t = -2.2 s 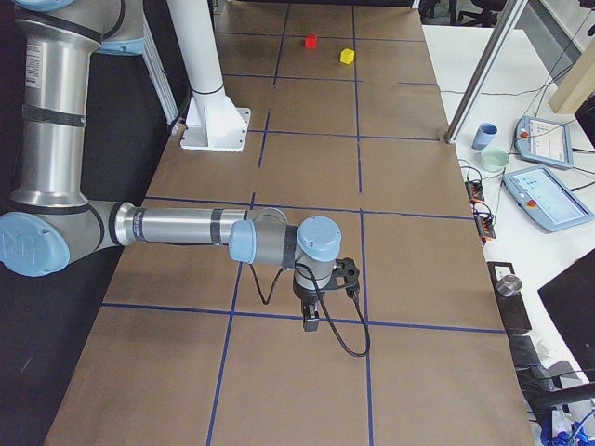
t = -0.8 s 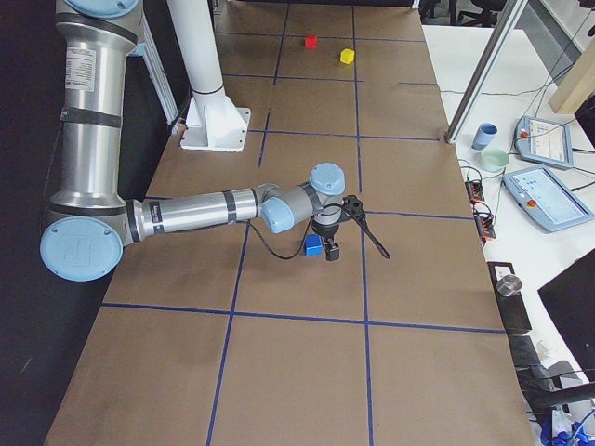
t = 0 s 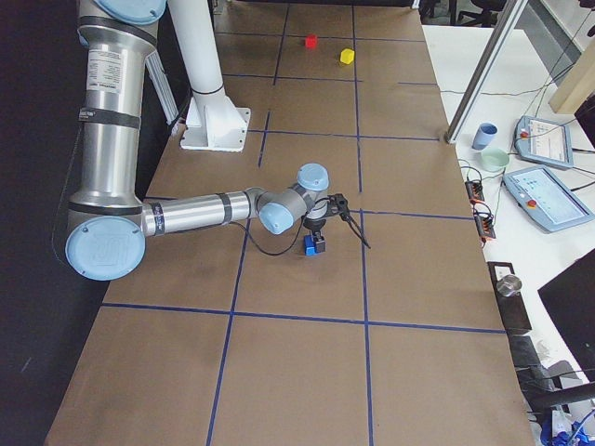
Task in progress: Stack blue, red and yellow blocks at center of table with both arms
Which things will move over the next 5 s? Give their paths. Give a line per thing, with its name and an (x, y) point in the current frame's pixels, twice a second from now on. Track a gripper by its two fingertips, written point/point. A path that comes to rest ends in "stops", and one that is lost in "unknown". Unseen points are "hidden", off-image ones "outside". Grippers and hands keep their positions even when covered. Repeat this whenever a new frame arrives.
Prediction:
blue block: (312, 244) (317, 236) (321, 228) (324, 210) (324, 171) (324, 131) stops
robot's right gripper: (311, 229)/(318, 251) (307, 237)/(314, 259) (308, 242)/(312, 254) (321, 208)/(323, 221) (324, 157)/(324, 168) (321, 129)/(320, 137) (317, 127)/(316, 135) (319, 127)/(318, 135) (321, 118)/(319, 132) (338, 112)/(337, 127) (359, 137)/(364, 154)

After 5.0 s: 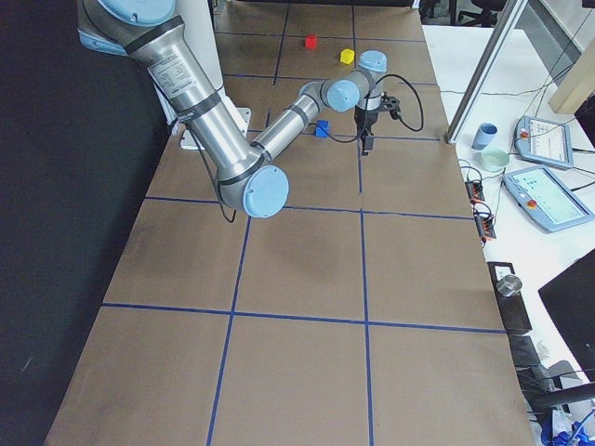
red block: (311, 42) (311, 42) (311, 42) (311, 42) (311, 42) (311, 42) (311, 41) (311, 41) (314, 53) (318, 66) (321, 79)
robot's left gripper: outside/(324, 1) outside/(324, 1) (325, 3)/(319, 10) (320, 15)/(315, 21) (317, 31)/(313, 38) (315, 36)/(311, 43) (313, 40)/(309, 46) (313, 42)/(310, 47) (318, 42)/(316, 46) (327, 50)/(325, 54) (323, 79)/(322, 84)
robot's right gripper: (360, 140)/(365, 156) (356, 192)/(369, 213) (311, 258)/(327, 285) (283, 282)/(295, 313) (282, 283)/(293, 314) stops

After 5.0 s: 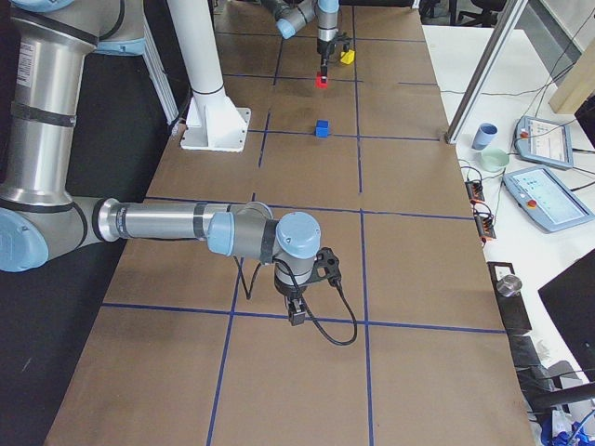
red block: (321, 80) (316, 104) (318, 114) (319, 118) stops
robot's left gripper: (322, 80)/(322, 85) (318, 101)/(318, 109) (320, 113)/(320, 121) (321, 116)/(320, 124) (323, 115)/(323, 123) (323, 115)/(323, 123) (323, 116)/(323, 124) (323, 117)/(323, 124) (323, 118)/(323, 125) (323, 115)/(322, 126) (324, 110)/(323, 122)

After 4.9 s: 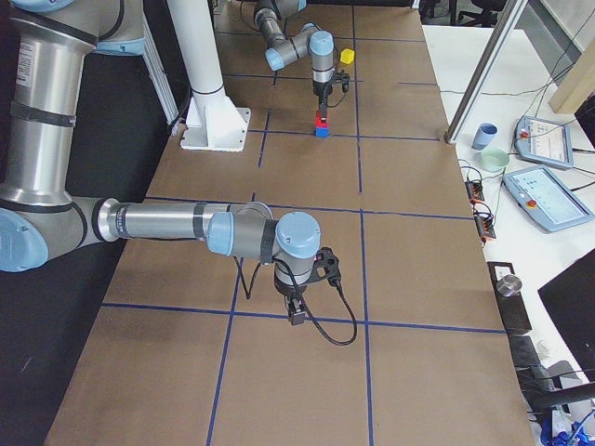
robot's left gripper: (323, 112)/(322, 125) (326, 97)/(325, 108) (338, 66)/(333, 75) (351, 41)/(343, 48) (357, 42)/(349, 49) (354, 44)/(347, 52) (348, 52)/(342, 59) (345, 56)/(339, 64) stops

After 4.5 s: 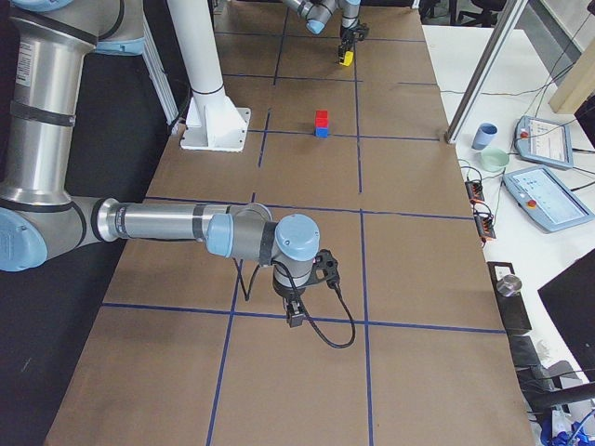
yellow block: (346, 58) (347, 58) (349, 58) (338, 78) (329, 92) (319, 101) (320, 106) stops
robot's left gripper: (344, 61)/(339, 66) (345, 61)/(341, 65) (346, 61)/(343, 67) (337, 80)/(336, 87) (325, 94)/(325, 100) (316, 102)/(316, 109) (315, 107)/(315, 115) stops

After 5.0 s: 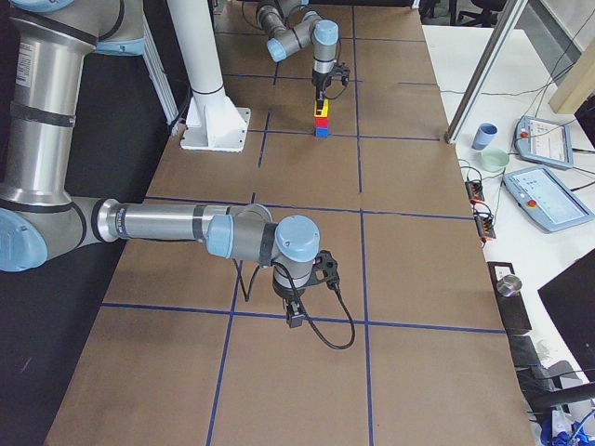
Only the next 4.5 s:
robot's left gripper: (317, 109)/(317, 116) (319, 108)/(319, 116) (320, 108)/(320, 115) (321, 105)/(321, 116) (322, 102)/(323, 114) (326, 84)/(326, 95) (334, 53)/(329, 63) (344, 20)/(338, 29) outside outside

